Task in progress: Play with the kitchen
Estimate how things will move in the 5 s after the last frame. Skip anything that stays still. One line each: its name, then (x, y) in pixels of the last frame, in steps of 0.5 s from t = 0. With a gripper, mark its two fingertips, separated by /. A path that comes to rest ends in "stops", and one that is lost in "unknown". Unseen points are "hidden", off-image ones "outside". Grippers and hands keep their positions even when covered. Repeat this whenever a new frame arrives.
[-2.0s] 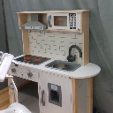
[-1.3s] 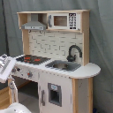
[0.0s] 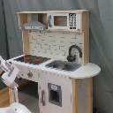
white robot gripper: (21, 79)/(18, 86) (21, 79)/(20, 85) (23, 78)/(23, 85) (25, 79)/(26, 85) (26, 80)/(27, 87) (26, 82)/(27, 89) (26, 83)/(27, 89) (26, 83)/(27, 89) (26, 83)/(26, 89) (25, 85)/(26, 91) (25, 87)/(25, 93)

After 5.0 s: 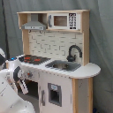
white robot gripper: (25, 87)/(25, 93) (21, 87)/(21, 94) (18, 87)/(17, 95) (15, 87)/(13, 94) (11, 86)/(10, 94) (10, 86)/(8, 94) (10, 86)/(8, 94) (11, 86)/(8, 94) (12, 86)/(9, 94) (13, 85)/(10, 94) (14, 85)/(11, 93)

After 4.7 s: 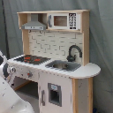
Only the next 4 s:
white robot gripper: (13, 85)/(10, 93) (15, 85)/(12, 92) (17, 84)/(14, 91) (19, 83)/(16, 91) (20, 81)/(16, 89) (19, 78)/(15, 86) (17, 76)/(14, 84) (14, 73)/(12, 81) (11, 70)/(10, 77)

